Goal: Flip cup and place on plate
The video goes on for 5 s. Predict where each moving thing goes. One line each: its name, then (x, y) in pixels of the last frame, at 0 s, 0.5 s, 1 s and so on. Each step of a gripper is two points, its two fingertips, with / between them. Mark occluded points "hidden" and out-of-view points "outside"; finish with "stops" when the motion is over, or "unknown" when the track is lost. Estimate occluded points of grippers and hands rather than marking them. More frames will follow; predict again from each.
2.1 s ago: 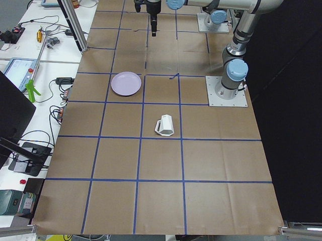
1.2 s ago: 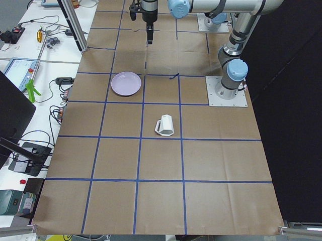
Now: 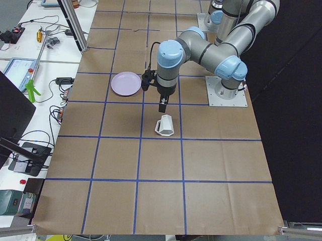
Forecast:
white faceted cup: (166, 126) (166, 126) (166, 126) (166, 126) (166, 126) (165, 125) (165, 125) (164, 124) (162, 111) (157, 97) (144, 80)
black two-finger gripper: (162, 112)/(163, 106) (170, 131)/(171, 126) (171, 143)/(171, 138) (170, 136)/(170, 136) (169, 128)/(169, 133) (168, 123)/(168, 131) (167, 123)/(167, 129) (166, 123)/(166, 126) (164, 108)/(164, 110) (159, 92)/(159, 94) (146, 74)/(146, 75)

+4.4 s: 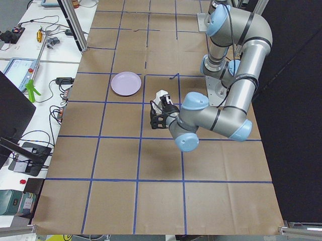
white faceted cup: (161, 101) (147, 85) (134, 68) (123, 56) (124, 65) (124, 73) (125, 78) stops
black two-finger gripper: (163, 96)/(163, 99) (149, 79)/(149, 80) (136, 62)/(136, 61) (125, 49)/(125, 48) (125, 58)/(125, 57) (126, 67)/(126, 65) (126, 71)/(126, 69) (127, 74)/(127, 72) (131, 65)/(131, 62) (135, 56)/(135, 52) (145, 47)/(145, 43)

